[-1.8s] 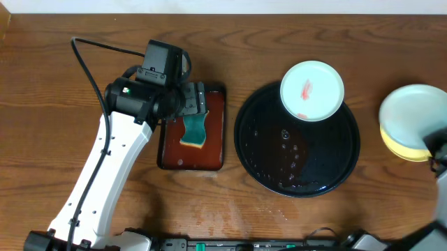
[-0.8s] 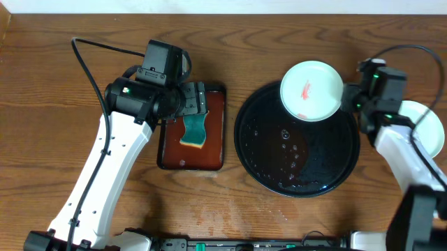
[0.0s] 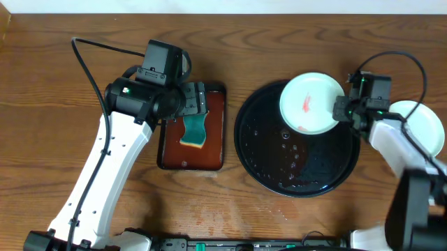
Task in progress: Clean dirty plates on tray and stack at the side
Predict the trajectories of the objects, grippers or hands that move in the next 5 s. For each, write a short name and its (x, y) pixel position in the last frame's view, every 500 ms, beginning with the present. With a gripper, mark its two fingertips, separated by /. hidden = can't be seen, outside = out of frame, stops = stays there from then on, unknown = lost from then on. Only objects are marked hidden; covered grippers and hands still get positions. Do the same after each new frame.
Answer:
pale green plate: (312, 103) (297, 130) (288, 146) (288, 146) (288, 146) (288, 146) (288, 146) (288, 146) (286, 146) (284, 147) (280, 146)
green and yellow sponge: (195, 128) (195, 128) (195, 128) (195, 128) (197, 129) (196, 132) (195, 135) (239, 105) (285, 133) (281, 141) (261, 138)
robot's left gripper: (175, 101)/(205, 98) (175, 101)/(205, 98) (175, 103)/(205, 100) (180, 128)/(197, 126) (194, 131)/(200, 131) (192, 129)/(203, 128) (196, 135)/(197, 134) (242, 106)/(244, 106) (285, 133)/(286, 134) (278, 144)/(279, 144) (255, 137)/(256, 137)
robot's right gripper: (344, 104)/(344, 104) (322, 146)/(322, 146) (314, 129)/(325, 130) (315, 128)/(325, 128) (315, 128)/(325, 128) (324, 133)/(334, 134) (321, 142)/(329, 143) (315, 149)/(317, 149) (315, 148)/(315, 148) (313, 149)/(313, 149) (309, 150)/(309, 150)

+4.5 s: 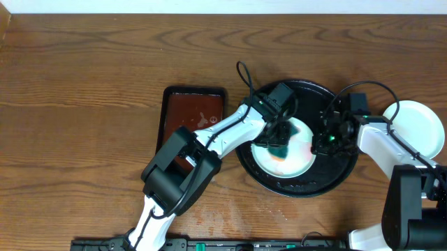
pale green plate: (284, 147) (280, 146) (280, 146) (280, 146) (279, 144) (280, 144) (281, 144) (284, 136) (290, 129) (292, 123) (291, 118)
green and yellow sponge: (281, 141) (261, 138) (289, 146) (277, 153) (258, 133) (222, 128) (200, 126) (198, 132) stops
robot's left gripper: (278, 144)/(279, 144) (255, 137)/(256, 137) (290, 148)/(292, 148) (273, 158)/(275, 158) (252, 132)/(254, 132) (207, 103)/(209, 104) (193, 124)/(203, 124) (181, 108)/(205, 107) (175, 107)/(206, 105) stops
robot's right gripper: (313, 149)/(313, 149) (309, 150)/(309, 150) (310, 150)/(310, 150) (309, 150)/(309, 150) (309, 150)/(309, 150) (310, 145)/(310, 145) (308, 141)/(311, 141) (316, 133)/(316, 133) (333, 120)/(333, 120) (319, 118)/(319, 118) (313, 115)/(313, 115)

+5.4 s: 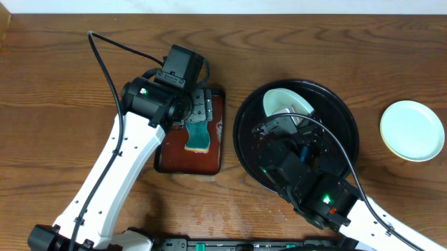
pale green plate: (291, 114) (291, 112) (342, 110) (405, 109) (413, 130) stops
robot's right gripper: (315, 113)/(315, 113) (316, 113)/(316, 113) (335, 112)/(335, 112) (438, 134)/(438, 134) (432, 137)/(441, 152) (329, 98)/(355, 98) (290, 121)/(321, 112) (318, 134)/(354, 131) (321, 140)/(356, 137) (319, 143)/(354, 141) (318, 144)/(353, 142)

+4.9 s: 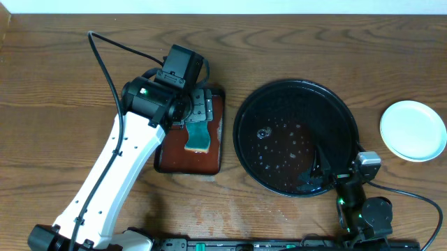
robot's left gripper: (175, 107)/(207, 105) (174, 105)/(206, 104) (129, 111)/(159, 103) (103, 142)/(131, 133) (114, 146)/(140, 137) stops

